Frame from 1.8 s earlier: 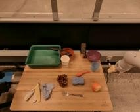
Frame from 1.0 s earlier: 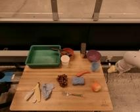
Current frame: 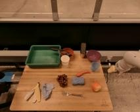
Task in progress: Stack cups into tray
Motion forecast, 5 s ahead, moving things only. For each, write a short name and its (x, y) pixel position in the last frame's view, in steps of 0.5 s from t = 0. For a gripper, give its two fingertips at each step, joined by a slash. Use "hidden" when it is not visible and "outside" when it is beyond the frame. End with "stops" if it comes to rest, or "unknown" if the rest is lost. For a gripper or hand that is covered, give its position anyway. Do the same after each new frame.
translucent blue plastic cup: (95, 66) (95, 66) (95, 66) (95, 66) (95, 66) (95, 66) (95, 67) (95, 68) (96, 65) (89, 60) (84, 57)
robot's right gripper: (109, 71)/(121, 72) (105, 70)/(116, 70) (97, 67)/(108, 65) (94, 64)/(104, 62) (94, 64)/(104, 62) (94, 65)/(104, 64) (95, 66)/(101, 65) (98, 67)/(99, 67) (99, 64)/(100, 64) (97, 59)/(97, 59) (88, 55)/(89, 55)

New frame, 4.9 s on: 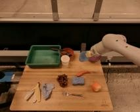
translucent blue plastic cup: (84, 56) (86, 57) (88, 58) (81, 56) (72, 54) (69, 54) (67, 54) (65, 55) (65, 56) (65, 57) (65, 59)
robot's right gripper: (88, 55)/(88, 55) (88, 56)/(89, 55) (93, 57)/(93, 57) (84, 55)/(85, 55) (75, 53)/(75, 52) (72, 52)/(72, 52) (70, 52)/(70, 52) (68, 53)/(68, 53) (66, 55)/(68, 54) (64, 57)/(70, 53) (64, 57)/(70, 53)

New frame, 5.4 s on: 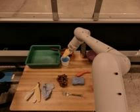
translucent blue plastic cup: (65, 60) (65, 60) (65, 60) (65, 60) (65, 60) (65, 60) (65, 61) (67, 62) (67, 59) (68, 55) (65, 50)
white paper cup: (65, 61) (65, 61) (65, 61) (65, 61) (65, 61) (65, 61) (65, 61) (67, 63) (67, 60) (68, 56) (65, 51)
robot's right gripper: (64, 57)/(70, 53) (64, 56)/(70, 52) (65, 58)/(70, 54) (66, 59)/(72, 54) (65, 60)/(72, 55) (66, 60)/(73, 55) (66, 61)/(73, 57) (68, 61)/(71, 60) (70, 60)/(70, 60) (71, 55)/(71, 55) (70, 49)/(70, 48)

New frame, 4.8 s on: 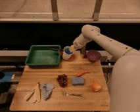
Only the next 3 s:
translucent blue plastic cup: (68, 52) (61, 47) (58, 47) (57, 47) (55, 49) (53, 52) (52, 54)
white paper cup: (68, 53) (61, 49) (58, 48) (57, 48) (54, 50) (53, 53) (52, 55)
robot's right gripper: (71, 51)/(72, 51) (65, 47)/(65, 46) (61, 46)/(62, 45) (61, 46)/(62, 45) (57, 47)/(58, 47) (55, 51)/(56, 51) (54, 53)/(55, 52)

